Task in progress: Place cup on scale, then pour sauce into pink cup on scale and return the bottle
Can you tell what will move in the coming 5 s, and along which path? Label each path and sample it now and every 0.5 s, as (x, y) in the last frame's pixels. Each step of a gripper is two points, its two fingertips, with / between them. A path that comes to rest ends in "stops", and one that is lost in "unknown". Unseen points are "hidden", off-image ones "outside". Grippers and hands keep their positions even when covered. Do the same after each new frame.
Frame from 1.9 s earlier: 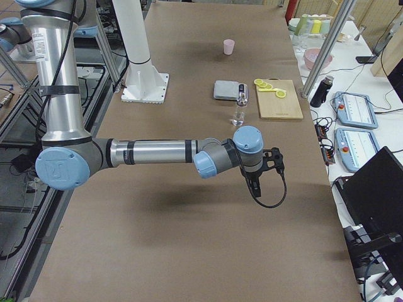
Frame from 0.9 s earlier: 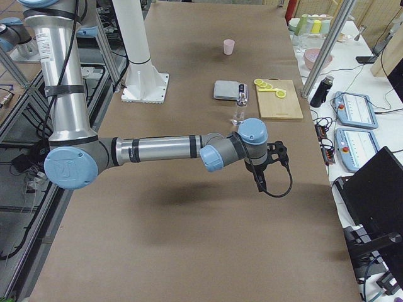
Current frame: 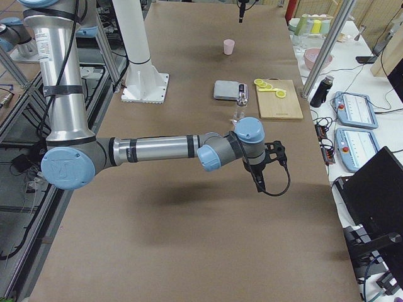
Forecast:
robot's left gripper: (241, 19)/(240, 24) (239, 30)/(237, 36) (238, 35)/(236, 40) (238, 35)/(236, 40) (237, 36)/(235, 41) (235, 36)/(232, 41) (233, 37)/(231, 42) (233, 39)/(231, 43) (231, 43)/(230, 45) (231, 45)/(231, 45) (232, 46)/(232, 46)
robot's right gripper: (255, 169)/(261, 189) (254, 167)/(260, 187) (244, 163)/(251, 183) (229, 159)/(240, 175) (225, 149)/(239, 162) (223, 144)/(237, 156) (224, 137)/(240, 148) (226, 132)/(241, 142) stops

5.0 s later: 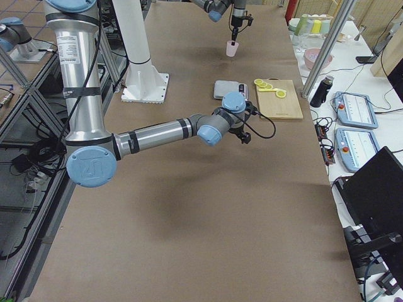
pink cup: (232, 48) (229, 58) (226, 67) (224, 76) (224, 81) (225, 81) stops
robot's left gripper: (233, 46)/(233, 46) (230, 55)/(230, 55) (226, 64)/(226, 64) (224, 74)/(224, 74) (223, 78)/(223, 79) (225, 78)/(225, 78) (229, 76)/(229, 76) (229, 76)/(229, 76) (229, 73)/(229, 78) (229, 67)/(230, 73) (235, 49)/(234, 54)
robot's right gripper: (228, 131)/(243, 142) (229, 128)/(244, 138) (228, 127)/(243, 138) (227, 127)/(242, 137) (226, 127)/(241, 137) (226, 127)/(241, 137) (226, 127)/(240, 137) (226, 127)/(240, 137) (226, 127)/(240, 137) (225, 126)/(240, 136) (225, 120)/(240, 129)

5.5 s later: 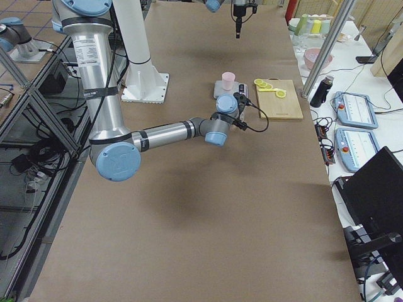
robot's left gripper: (238, 36)/(237, 40) (243, 23)/(242, 28) (241, 13)/(240, 18) (241, 6)/(239, 12) stops
robot's right gripper: (227, 119)/(241, 128) (230, 115)/(243, 125) (228, 113)/(241, 123) (224, 111)/(237, 121) (227, 108)/(239, 117) (231, 106)/(243, 114) stops

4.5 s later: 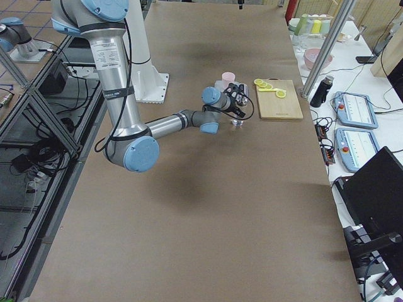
clear glass sauce bottle: (239, 113) (239, 113) (239, 113) (239, 113) (239, 112) (240, 111) (240, 109) (241, 107) (239, 105) (232, 100) (226, 97)
robot's left gripper: (242, 4)/(240, 10) (242, 4)/(240, 10) (242, 4)/(240, 10) (242, 5)/(240, 10) (242, 4)/(240, 10) (242, 5)/(240, 10) (242, 5)/(240, 10) (242, 3)/(239, 9) outside/(238, 5) outside outside
robot's right gripper: (232, 106)/(243, 114) (233, 106)/(244, 114) (234, 106)/(245, 114) (237, 105)/(246, 112) (238, 104)/(246, 111) (239, 104)/(247, 110) (244, 104)/(251, 110) (244, 98)/(252, 104) (240, 95)/(247, 101) (232, 91)/(239, 95) (227, 91)/(234, 93)

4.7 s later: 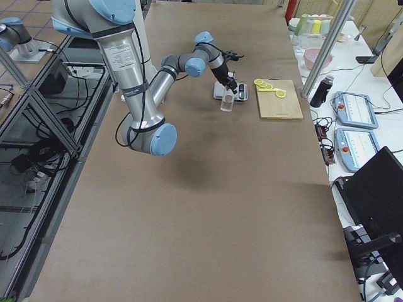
clear glass sauce bottle: (229, 98) (224, 97) (221, 96) (223, 94) (224, 92) (225, 91) (227, 91) (227, 89) (228, 88) (230, 85) (233, 83)
robot's right gripper: (229, 90)/(236, 94) (225, 91)/(232, 93) (222, 90)/(229, 90) (223, 89)/(230, 89) (225, 88)/(232, 87) (226, 86)/(234, 84) (227, 87)/(235, 84) (227, 88)/(235, 84) (227, 87)/(235, 82) (228, 85)/(236, 80) (230, 85)/(239, 79)

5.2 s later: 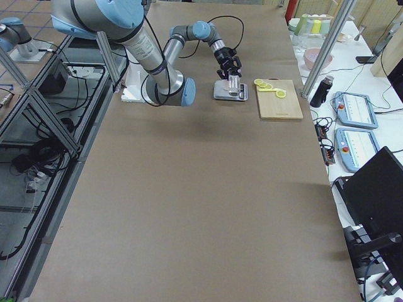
clear glass sauce bottle: (234, 82) (235, 82) (237, 82) (238, 81) (239, 83) (241, 85) (247, 92) (253, 99) (255, 107) (253, 115) (250, 123)
robot's right gripper: (232, 85)/(240, 79) (235, 85)/(243, 78) (236, 85)/(244, 78) (235, 85)/(243, 77) (235, 85)/(243, 77) (237, 86)/(245, 79) (245, 90)/(253, 85) (253, 97)/(262, 96) (258, 97)/(267, 99) (257, 103)/(264, 107) (252, 113)/(259, 120)

